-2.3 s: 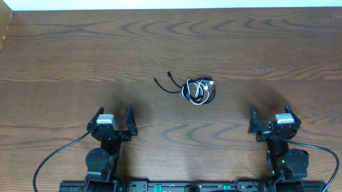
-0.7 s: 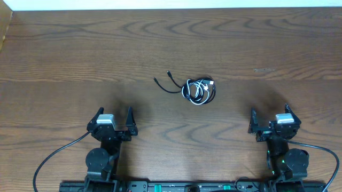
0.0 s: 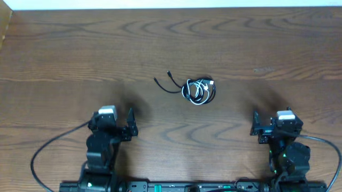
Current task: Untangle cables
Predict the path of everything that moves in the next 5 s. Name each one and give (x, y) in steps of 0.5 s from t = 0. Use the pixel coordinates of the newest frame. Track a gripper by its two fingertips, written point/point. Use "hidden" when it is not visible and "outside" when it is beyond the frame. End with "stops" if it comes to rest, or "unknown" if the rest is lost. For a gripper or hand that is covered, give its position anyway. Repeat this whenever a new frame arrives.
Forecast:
black cable: (193, 89) (193, 89) (193, 89) (193, 89) (193, 89) (195, 92) (201, 99) (205, 103) (206, 103) (207, 103) (209, 103)
white cable: (197, 92) (197, 92) (197, 92) (197, 92) (197, 92) (198, 94) (205, 100) (208, 103) (209, 104) stops
robot's left gripper: (106, 111)/(131, 109) (109, 105)/(135, 103) (112, 104)/(139, 101) (130, 63)/(157, 63) (171, 77)/(187, 80) (186, 93)/(190, 94) (197, 94)/(198, 94) (196, 102)/(197, 102) (203, 100)/(204, 100) stops
robot's right gripper: (255, 111)/(286, 109) (253, 99)/(283, 98) (249, 97)/(278, 96) (249, 97)/(278, 96) (249, 97)/(278, 96) (249, 97)/(278, 96) (241, 97)/(268, 95) (221, 99)/(239, 98) (219, 101)/(228, 100) (225, 104)/(230, 104) (233, 105)/(236, 105)

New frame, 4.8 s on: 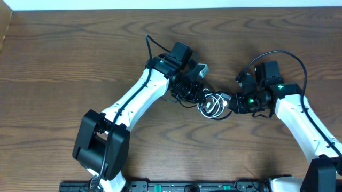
black cable: (207, 103) (212, 103) (207, 100) (206, 112) (208, 114) (209, 117) (214, 122) (221, 123) (223, 123) (223, 122) (221, 119)
white cable: (212, 103) (211, 103) (199, 100) (195, 99) (200, 103) (194, 101) (191, 99) (204, 100) (208, 102) (208, 100) (204, 92)
robot's left gripper: (204, 101)/(205, 101) (202, 101)/(203, 101) (184, 101)/(186, 101) (179, 96)/(180, 96) (191, 100)/(192, 100) (184, 102)/(185, 102) (183, 91)/(185, 91) (197, 96)/(198, 96) (207, 99)/(208, 99) (202, 94)/(203, 94) (200, 89)/(201, 88)
robot's right gripper: (229, 106)/(234, 105) (235, 105)/(235, 105) (255, 119)/(256, 119) (249, 104)/(259, 107) (222, 106)/(238, 101) (254, 124)/(254, 124) (244, 115)/(267, 124) (217, 94)/(230, 96) (223, 100)/(233, 103) (216, 110)/(225, 113) (209, 103)/(219, 108)

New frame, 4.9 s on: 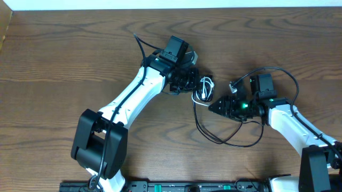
black cable: (221, 119) (220, 119) (217, 118) (214, 118) (214, 119) (216, 119) (219, 121) (218, 119) (215, 116) (209, 114) (204, 112)
white cable: (204, 92) (204, 94) (204, 98) (198, 102) (198, 107) (200, 110) (203, 111) (201, 111) (194, 106) (191, 101) (189, 98)
robot's left gripper: (200, 87)/(201, 87) (201, 89)/(202, 88) (198, 83)/(199, 82) (193, 87)/(194, 87) (194, 96)/(195, 96) (202, 96)/(203, 96) (198, 96)/(208, 97) (197, 98)/(202, 98) (192, 102)/(199, 103) (179, 95)/(192, 99) (184, 89)/(193, 92)
robot's right gripper: (209, 107)/(219, 112) (204, 104)/(212, 109) (207, 130)/(210, 131) (208, 119)/(220, 122) (211, 101)/(221, 103) (203, 99)/(211, 100) (210, 102)/(210, 102) (208, 98)/(208, 98) (205, 93)/(205, 93) (209, 91)/(209, 91) (202, 94)/(202, 94)

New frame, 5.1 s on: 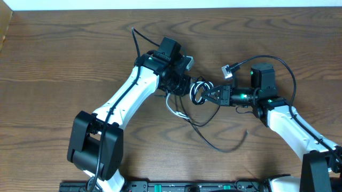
black cable: (204, 112) (196, 111) (194, 110) (197, 111) (197, 111) (190, 114) (189, 112) (194, 109) (195, 112) (197, 116) (199, 119)
white cable: (190, 98) (180, 102) (181, 104) (186, 106) (186, 109) (188, 115) (203, 115) (214, 113) (204, 119) (200, 121) (202, 120)
robot's left gripper: (186, 90)/(190, 91) (175, 88)/(176, 89) (178, 88)/(179, 88) (185, 89)/(186, 89) (190, 92)/(191, 93) (167, 87)/(169, 87) (157, 90)/(159, 90) (153, 88)/(154, 88) (159, 90)/(174, 88) (159, 91)/(181, 90) (174, 87)/(195, 89)
robot's right gripper: (202, 94)/(202, 94) (217, 106)/(218, 107) (214, 98)/(219, 99) (191, 98)/(195, 95) (191, 90)/(193, 89) (208, 112)/(208, 112) (242, 109)/(242, 109) (253, 106)/(253, 106) (228, 100)/(228, 100) (220, 93)/(220, 93) (208, 94)/(208, 94)

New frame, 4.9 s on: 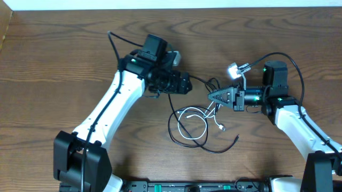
black cable: (198, 118) (207, 122) (211, 122) (208, 123) (208, 123) (207, 124) (207, 124) (206, 122) (197, 116) (195, 113) (198, 113)
white cable: (200, 120) (213, 123) (213, 123) (213, 123) (213, 123) (208, 123) (208, 122) (209, 121) (188, 105) (180, 98) (181, 98)
robot's left gripper: (169, 87)/(191, 88) (178, 90)/(199, 92) (177, 94)/(198, 96) (177, 94)/(198, 97) (181, 110)/(201, 113) (188, 119)/(207, 122) (186, 123)/(203, 126) (185, 120)/(186, 120) (131, 75)/(132, 74) (143, 78)/(144, 77) (154, 91)/(160, 91)
robot's right gripper: (209, 96)/(209, 96) (246, 118)/(250, 120) (241, 99)/(254, 100) (233, 96)/(246, 94) (236, 119)/(242, 120) (230, 112)/(230, 112) (227, 110)/(227, 110) (234, 109)/(234, 109) (269, 108)/(269, 108) (275, 96)/(275, 96) (263, 80)/(267, 83)

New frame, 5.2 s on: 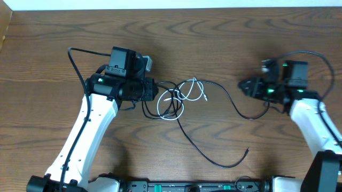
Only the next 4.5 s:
black cable: (199, 114) (199, 114) (201, 113) (215, 110) (228, 107) (234, 106) stops
white cable: (182, 98) (182, 98) (187, 97) (213, 93) (240, 90) (243, 105) (255, 107) stops
robot's left gripper: (151, 90)/(157, 90) (148, 101)/(157, 101) (147, 103)/(159, 103) (147, 103)/(159, 103) (147, 104)/(163, 103) (165, 104)/(182, 104) (166, 105)/(182, 105) stops
robot's right gripper: (237, 84)/(246, 87) (191, 92)/(201, 89) (186, 88)/(186, 88) (210, 51)/(210, 51) (230, 40)/(230, 40) (245, 57)/(245, 57) (304, 83)/(306, 84) (282, 93)/(297, 103) (265, 96)/(277, 101) (266, 95)/(266, 95)

